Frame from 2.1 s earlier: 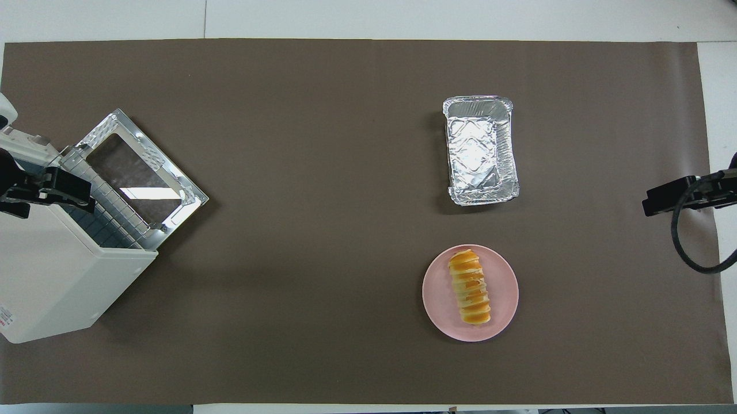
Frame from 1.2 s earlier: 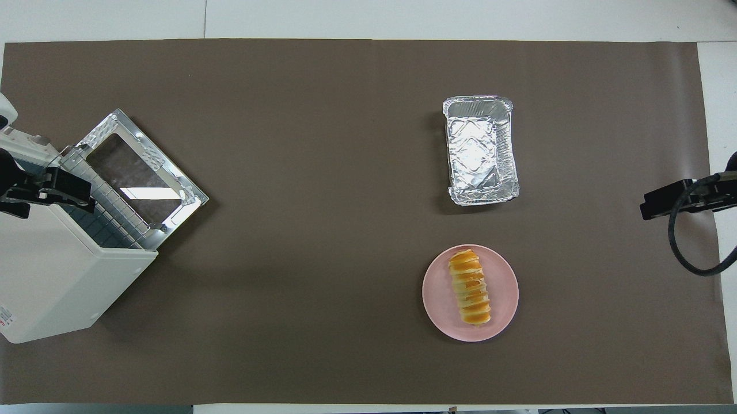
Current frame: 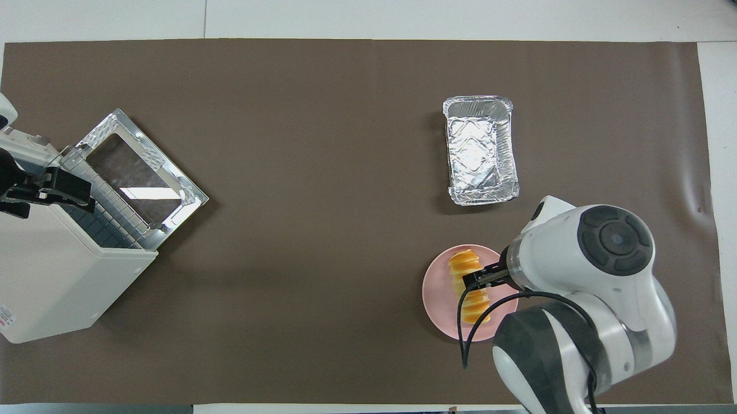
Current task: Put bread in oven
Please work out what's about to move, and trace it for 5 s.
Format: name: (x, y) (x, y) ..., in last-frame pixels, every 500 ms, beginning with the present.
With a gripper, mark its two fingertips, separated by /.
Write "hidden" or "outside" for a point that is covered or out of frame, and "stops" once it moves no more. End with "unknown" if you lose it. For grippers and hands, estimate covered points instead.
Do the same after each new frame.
golden bread roll: (470, 287) (470, 287) (470, 287) (470, 287) (471, 282) (491, 225) (500, 177) (486, 151) (477, 146) stops
robot's right gripper: (495, 266)/(453, 280) (491, 272)/(451, 285) (490, 277)/(454, 289) (475, 281)/(466, 284) (472, 273)/(468, 274) (501, 207)/(496, 208) (504, 162)/(499, 163) (488, 144)/(484, 145) (483, 142)/(478, 143) (496, 139)/(468, 145) (541, 129)/(498, 135)

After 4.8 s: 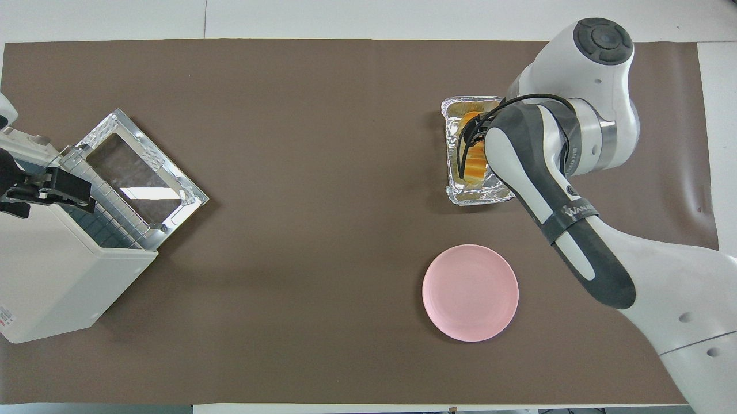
golden bread roll: (473, 147) (473, 147) (473, 147) (475, 147) (471, 146) (459, 133) (424, 124) (318, 161) (307, 184) (308, 190) (309, 193)
aluminium foil tray: (479, 151) (479, 151) (479, 151) (480, 151) (474, 151) (461, 136) (425, 127) (314, 166) (303, 188) (305, 195) (306, 198)
robot's right gripper: (515, 133)/(473, 141) (553, 134)/(511, 140) (532, 156)/(495, 162) (516, 157)/(508, 159) (505, 156)/(505, 156) (504, 141)/(503, 141) (419, 149)/(419, 149) (334, 184)/(333, 184) (334, 201)/(333, 201) (336, 208)/(333, 207) (354, 200)/(316, 193)

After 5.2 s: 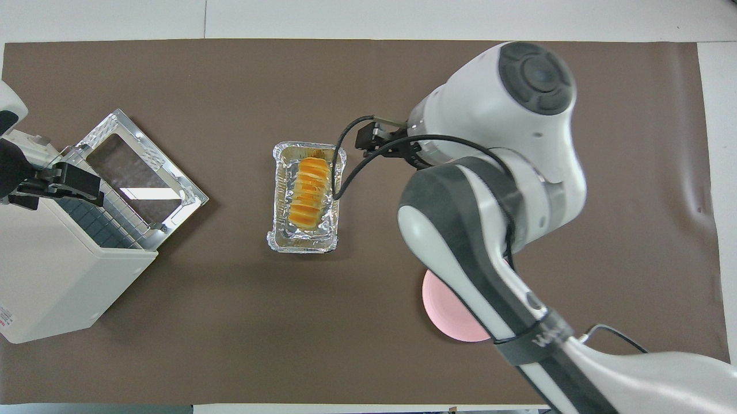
golden bread roll: (309, 193) (309, 193) (309, 193) (309, 193) (309, 193) (287, 189) (233, 181) (138, 173) (101, 188) (81, 208) (78, 210)
aluminium foil tray: (306, 198) (306, 198) (306, 198) (306, 198) (306, 198) (284, 195) (231, 188) (137, 181) (101, 192) (81, 205) (78, 207)
robot's left gripper: (93, 199)/(32, 203) (219, 175)/(166, 176) (319, 181)/(274, 182) (352, 190)/(311, 191) (344, 193)/(319, 195) (322, 191)/(321, 191) (252, 169)/(251, 169) (167, 152)/(166, 152) (113, 163)/(112, 164) (96, 187)/(95, 188) (92, 189)/(92, 190)
robot's right gripper: (409, 170)/(361, 155) (608, 131)/(555, 136) (703, 172)/(643, 181) (720, 189)/(657, 199) stops

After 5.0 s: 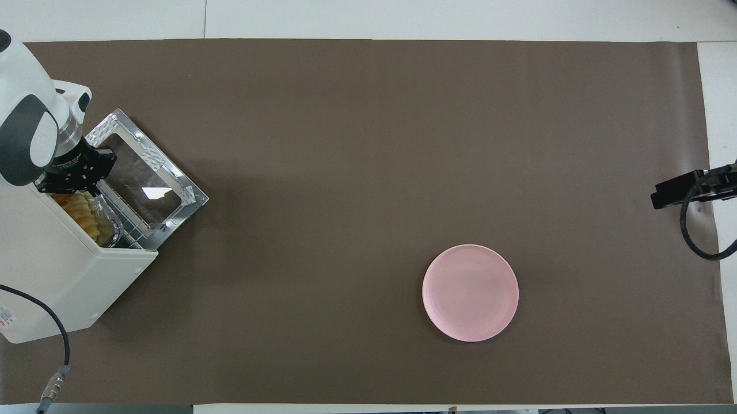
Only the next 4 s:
robot's left gripper: (92, 189)/(92, 190) (104, 178)/(76, 191) (110, 153)/(62, 177) (92, 149)/(35, 169) (63, 194)/outside (57, 204)/outside (72, 200)/(9, 206) (85, 198)/(24, 201) (90, 198)/(29, 201)

